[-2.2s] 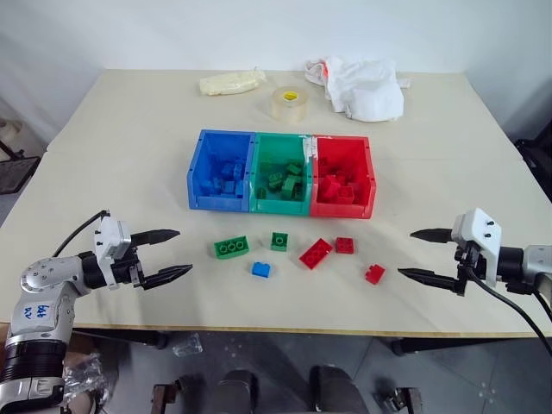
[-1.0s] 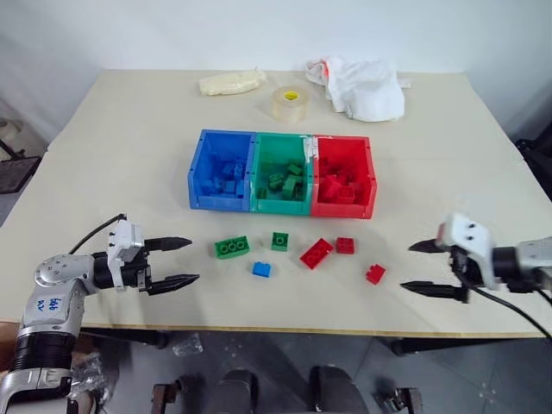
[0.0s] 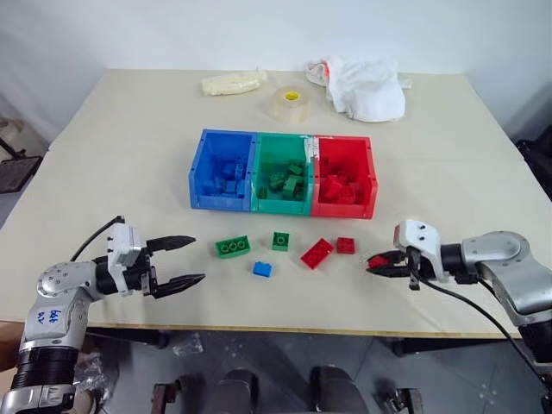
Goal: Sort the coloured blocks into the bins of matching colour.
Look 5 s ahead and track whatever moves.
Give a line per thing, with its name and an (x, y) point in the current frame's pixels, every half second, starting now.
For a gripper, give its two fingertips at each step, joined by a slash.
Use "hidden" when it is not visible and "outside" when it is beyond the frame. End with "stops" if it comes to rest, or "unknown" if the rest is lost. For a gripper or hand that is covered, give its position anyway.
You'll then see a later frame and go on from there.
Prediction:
small red block: (378, 263) (361, 213) (346, 183) (344, 177) (347, 177) (346, 178) (343, 178) (339, 178) (345, 177) stops
square red block: (346, 246) (343, 245) (344, 245) (345, 245) (347, 246) (347, 226) (344, 194) (340, 185) (344, 212) (345, 231) (344, 245)
right gripper: (367, 260)/(366, 270) (367, 212)/(359, 233) (372, 186)/(356, 220) (429, 235)/(414, 270) (388, 238)/(376, 270) (353, 211)/(342, 241) (354, 174)/(339, 200) (357, 137)/(335, 168) (405, 223)/(391, 257) (404, 253)/(395, 288) (369, 245)/(363, 280)

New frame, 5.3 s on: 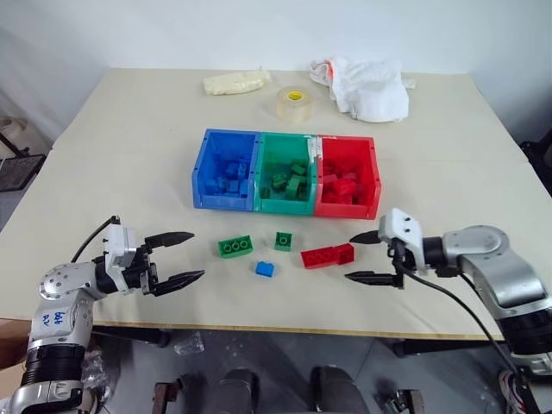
small red block: (349, 177) (348, 177) (341, 178) (334, 176) (343, 176) (346, 176) (346, 176) (344, 175) hidden (340, 175) (342, 175)
square red block: (343, 254) (340, 253) (349, 158) (323, 166) (328, 167) (329, 167) (329, 167) (327, 167) stops
long red block: (319, 257) (315, 257) (310, 255) (304, 254) (311, 254) (313, 254) (313, 245) (312, 230) (340, 166) stops
square green block: (283, 241) (282, 241) (277, 241) (272, 242) (278, 242) stops
long green block: (235, 247) (235, 247) (229, 248) (223, 250) (231, 248) stops
left gripper: (195, 234)/(205, 272) (193, 238)/(204, 275) (194, 235)/(206, 272) (195, 231)/(208, 267) (193, 236)/(205, 272) (194, 232)/(205, 268) (193, 231)/(205, 268) (191, 234)/(204, 271) (191, 233)/(206, 270) (200, 229)/(213, 265) (185, 244)/(199, 279)
right gripper: (348, 240)/(344, 275) (332, 245)/(329, 264) (345, 149)/(333, 173) (342, 130)/(320, 160) (393, 203)/(380, 237) (402, 226)/(389, 262) (360, 226)/(352, 258) (333, 218)/(327, 242) (347, 157)/(331, 176) (353, 133)/(333, 162) (389, 220)/(385, 254)

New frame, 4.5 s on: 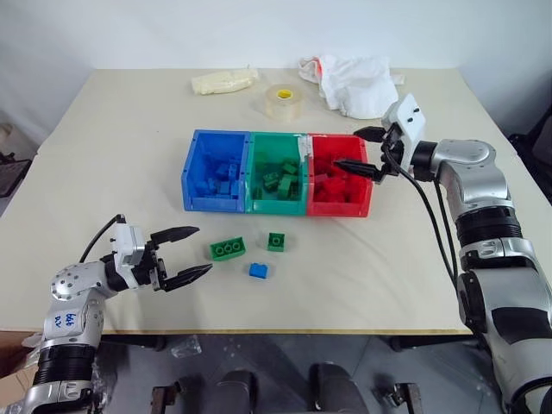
small red block: (340, 175) (342, 175) (343, 175) (344, 175) (343, 174) hidden hidden (345, 175) (349, 175) (353, 176) (357, 177)
square red block: (323, 166) (323, 166) (325, 167) (325, 167) (323, 166) (322, 166) (321, 166) (325, 166) (329, 166) (333, 167) (338, 167)
long red block: (339, 164) (341, 165) (343, 165) (343, 165) (342, 163) hidden hidden (343, 163) (347, 164) (351, 165) (356, 166)
square green block: (276, 242) (278, 241) (279, 241) (279, 241) (279, 230) (282, 201) (286, 172) (291, 159) (295, 159) (299, 159) (304, 160)
small blue block: (258, 271) (260, 270) (260, 270) (261, 270) (259, 270) (259, 270) (258, 271) (262, 270) (264, 269) (266, 269) (269, 269)
long green block: (228, 249) (229, 248) (231, 248) (231, 248) (230, 249) (229, 249) (228, 249) (232, 248) (235, 247) (238, 246) (242, 246)
left gripper: (200, 229)/(213, 265) (185, 244)/(199, 279) (182, 245)/(197, 280) (186, 239)/(201, 274) (187, 239)/(203, 274) (188, 238)/(205, 273) (190, 237)/(206, 272) (193, 237)/(208, 273) (209, 239)/(221, 279) (264, 254)/(269, 301) (279, 253)/(284, 288)
right gripper: (353, 133)/(333, 162) (389, 220)/(385, 254) (365, 233)/(361, 268) (300, 226)/(294, 259) (280, 213)/(275, 245) (288, 193)/(282, 228) (296, 172)/(290, 210) (331, 207)/(328, 246) (366, 244)/(366, 282) (365, 245)/(366, 284) (374, 246)/(369, 283)

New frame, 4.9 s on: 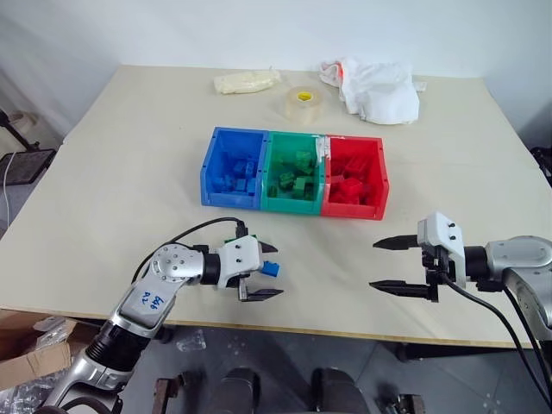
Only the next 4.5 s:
small blue block: (269, 269) (271, 268) (275, 218) (236, 176) (221, 169) (225, 169) (227, 169) (230, 168) hidden hidden
long green block: (241, 246) (242, 246) (242, 246) (243, 245) (237, 246) (240, 246) (241, 246) (249, 237) (281, 173) (288, 171)
left gripper: (279, 250)/(284, 291) (283, 263)/(284, 275) (285, 210)/(289, 223) (237, 154)/(253, 179) (221, 188)/(234, 224) (192, 232)/(198, 270) (223, 228)/(230, 265) (251, 224)/(254, 245) (283, 160)/(290, 178) (278, 133)/(292, 162)
right gripper: (373, 246)/(368, 283) (378, 246)/(370, 284) (378, 241)/(370, 278) (378, 234)/(369, 271) (377, 231)/(368, 268) (377, 233)/(369, 270) (376, 236)/(369, 274) (385, 237)/(375, 274) (391, 239)/(379, 275) (392, 234)/(378, 270)

